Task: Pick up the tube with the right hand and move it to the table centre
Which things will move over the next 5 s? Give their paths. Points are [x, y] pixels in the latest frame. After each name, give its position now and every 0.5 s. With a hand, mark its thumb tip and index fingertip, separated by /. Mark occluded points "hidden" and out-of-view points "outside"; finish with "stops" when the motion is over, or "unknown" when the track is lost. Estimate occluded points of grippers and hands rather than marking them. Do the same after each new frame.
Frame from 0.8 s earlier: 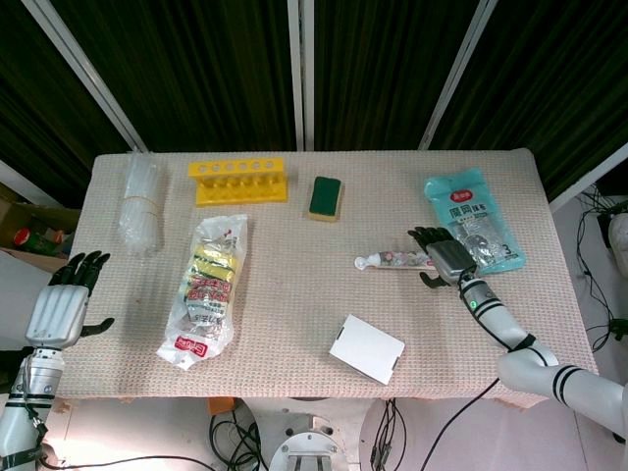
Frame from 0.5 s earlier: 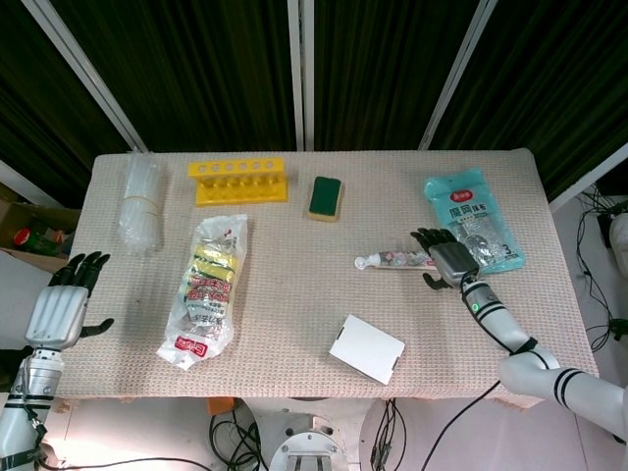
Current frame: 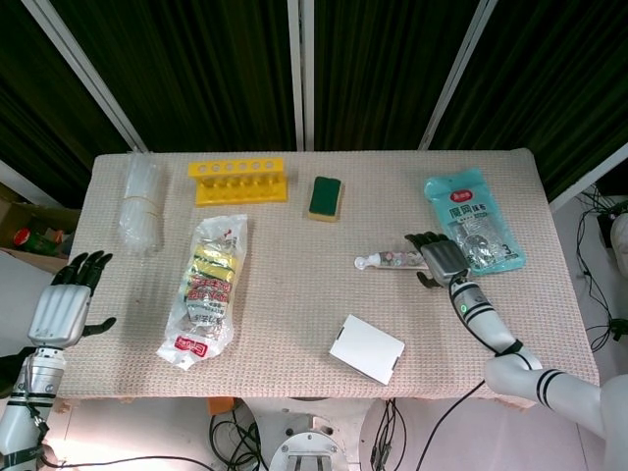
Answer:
patterned toothpaste tube with white cap: [396, 260] [396, 260] [395, 259] [392, 254] [390, 238] [365, 227] [326, 235] [302, 243] [292, 249] [287, 253] [286, 252]
left robot hand: [115, 319]/[112, 255] [112, 319]/[108, 254] [110, 320]/[105, 255] [110, 320]/[104, 255] [123, 313]/[116, 247] [173, 285]/[164, 216] [222, 235]/[225, 200] [265, 218]/[272, 195] [287, 220]/[294, 196] [284, 227]/[303, 200] [293, 241]/[303, 200]
right robot hand: [417, 273]/[405, 236] [416, 271]/[407, 243] [414, 269]/[408, 249] [411, 264]/[407, 247] [406, 252]/[405, 235] [381, 246]/[383, 229] [346, 253]/[346, 234] [323, 260]/[321, 241] [311, 265]/[309, 246] [304, 267]/[302, 249] [302, 267]/[301, 249]

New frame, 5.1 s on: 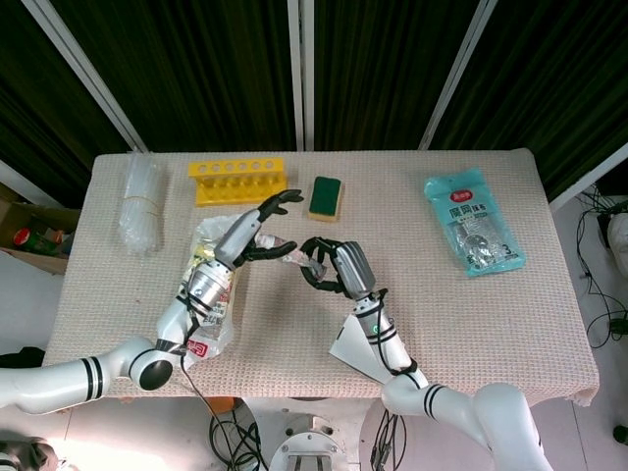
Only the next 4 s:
patterned toothpaste tube with white cap: [286, 251] [285, 252] [283, 252] [283, 255] [285, 257] [286, 259] [329, 252] [337, 281] [329, 291]
left robot hand: [295, 244]/[303, 199] [301, 249]/[308, 201] [304, 255]/[306, 200] [303, 257]/[309, 202] [308, 263]/[316, 209] [309, 263]/[318, 212] [234, 212]/[237, 163] [186, 219]/[184, 169] [143, 264]/[126, 211]
right robot hand: [302, 267]/[301, 249] [299, 268]/[299, 248] [296, 268]/[298, 249] [293, 269]/[295, 249] [294, 273]/[294, 249] [294, 274]/[292, 251] [335, 260]/[335, 245] [389, 283]/[389, 226] [506, 296]/[523, 231]

